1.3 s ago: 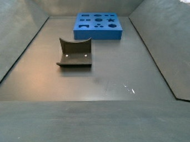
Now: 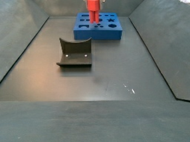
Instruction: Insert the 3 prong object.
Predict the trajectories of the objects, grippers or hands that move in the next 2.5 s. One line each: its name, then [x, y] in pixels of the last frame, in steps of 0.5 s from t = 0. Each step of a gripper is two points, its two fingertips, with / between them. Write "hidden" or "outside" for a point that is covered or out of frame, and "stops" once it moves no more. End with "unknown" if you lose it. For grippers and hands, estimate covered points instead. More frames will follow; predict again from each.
red three-prong peg: [94, 9] [93, 13] [94, 13] [99, 14] [100, 19] [100, 23]
gripper: [87, 8]/[101, 8] [86, 12]/[100, 12] [87, 12]/[101, 12] [92, 13]/[106, 13] [93, 19]/[107, 19] [94, 23]/[107, 23]

